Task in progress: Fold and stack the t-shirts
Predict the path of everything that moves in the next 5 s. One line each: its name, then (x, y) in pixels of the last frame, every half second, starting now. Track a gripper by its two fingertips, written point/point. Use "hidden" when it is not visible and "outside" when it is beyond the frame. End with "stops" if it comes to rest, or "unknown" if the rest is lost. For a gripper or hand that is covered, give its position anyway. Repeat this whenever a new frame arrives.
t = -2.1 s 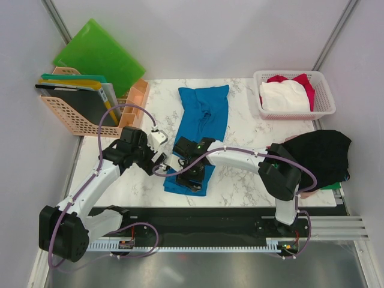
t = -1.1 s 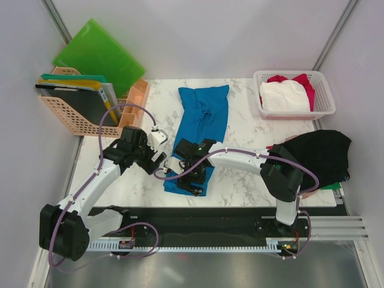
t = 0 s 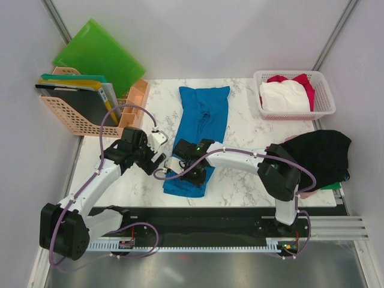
robot's left gripper: (144, 152)/(157, 167) (145, 152)/(158, 166) (147, 152)/(159, 167) (171, 164)/(177, 182) (187, 161)/(191, 178) (192, 159)/(196, 177) (189, 158)/(193, 177) (189, 159)/(192, 177) (190, 159)/(193, 177) (183, 150)/(188, 169) (180, 144)/(186, 164)
robot's right gripper: (197, 186)/(197, 186) (201, 199)/(201, 193) (208, 196)/(207, 177) (216, 127)/(228, 114) (197, 110)/(207, 102) (205, 107)/(208, 105) (198, 106)/(210, 97) (191, 112)/(203, 102) (189, 102)/(203, 91) (195, 124)/(208, 114) (189, 118)/(202, 109)

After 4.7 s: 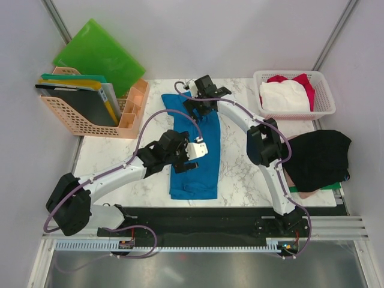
blue t-shirt: (195, 143) (193, 140) (190, 132) (191, 133) (191, 134) (191, 134) (191, 134) (191, 134) (191, 137) stops
robot's left gripper: (182, 143)/(188, 163) (175, 146)/(182, 166) (173, 146)/(180, 165) (177, 151)/(183, 171) (186, 157)/(190, 176) (187, 152)/(191, 171) (191, 155)/(195, 173) (193, 162)/(195, 180) (197, 179)/(195, 199) (192, 158)/(195, 178) (191, 157)/(195, 175)
robot's right gripper: (193, 120)/(206, 110) (187, 119)/(200, 109) (186, 111)/(200, 101) (191, 100)/(206, 90) (209, 131)/(223, 117) (210, 130)/(223, 116) (213, 129)/(226, 115) (222, 120)/(236, 107) (218, 114)/(234, 101) (218, 116)/(233, 104) (215, 115)/(231, 103)

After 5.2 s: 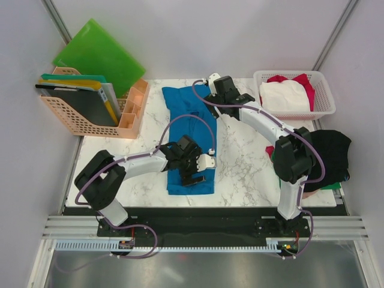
robot's left gripper: (193, 165)/(195, 184) (192, 176)/(191, 196) (172, 143)/(179, 162) (144, 130)/(156, 145) (140, 132)/(153, 146) stops
robot's right gripper: (216, 111)/(232, 99) (213, 115)/(228, 103) (204, 112)/(218, 100) (190, 112)/(203, 102) (188, 104)/(195, 99) (184, 105)/(195, 97) (187, 103)/(187, 103) (186, 109)/(190, 105) (182, 111)/(192, 102) (182, 110)/(193, 100) (180, 102)/(186, 97)

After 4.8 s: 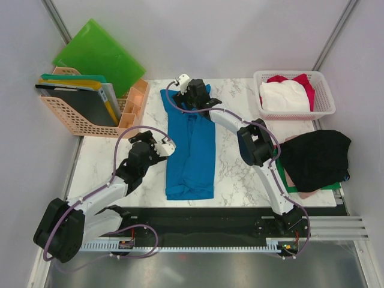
robot's left gripper: (140, 133)/(152, 148) (141, 134)/(152, 149) (140, 135)/(151, 150) (141, 135)/(152, 151) (142, 137)/(152, 152) stops
robot's right gripper: (179, 105)/(190, 95) (182, 107)/(190, 101) (188, 104)/(188, 104) (188, 104)/(188, 104) (177, 103)/(178, 102) (174, 111)/(186, 100) (191, 103)/(204, 92) (193, 94)/(207, 85) (189, 95)/(203, 85) (191, 99)/(204, 90) (197, 102)/(210, 92)

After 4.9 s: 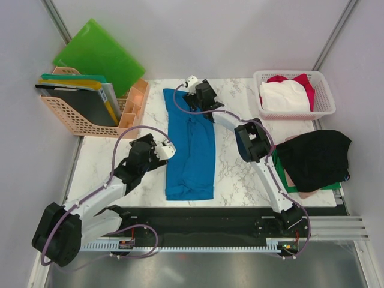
blue t-shirt: (191, 145) (197, 148) stops
robot's left gripper: (142, 138)/(152, 155) (142, 140)/(152, 156) (143, 141)/(153, 157) (143, 141)/(153, 157) (144, 141)/(154, 158) (144, 141)/(154, 158) (144, 142)/(154, 158) (144, 142)/(154, 159) (144, 142)/(154, 158) (147, 137)/(158, 154) (137, 116)/(153, 127)
robot's right gripper: (195, 101)/(208, 91) (215, 106)/(229, 97) (216, 94)/(231, 85) (222, 92)/(238, 86) (225, 106)/(238, 102) (223, 100)/(233, 98) (225, 100)/(227, 99) (229, 102)/(230, 102) (230, 103)/(243, 100) (226, 124)/(238, 115) (219, 174)/(219, 174)

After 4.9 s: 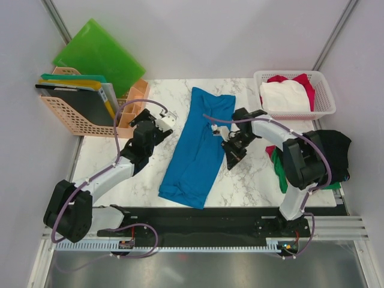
robot's left gripper: (140, 115)/(156, 128) (109, 115)/(130, 121) (90, 123)/(113, 124) (89, 124)/(111, 125) (89, 124)/(111, 125) (90, 126)/(112, 127) (90, 127)/(112, 129) (98, 130)/(120, 135) (104, 138)/(123, 145) stops
robot's right gripper: (228, 169)/(228, 169) (199, 178)/(199, 178) (181, 181)/(181, 181) (180, 189)/(180, 189) (182, 203)/(182, 203) (181, 189)/(181, 189) (187, 185)/(187, 185) (189, 195)/(189, 177) (185, 204)/(186, 185) (177, 195)/(180, 178) (178, 199)/(181, 180)

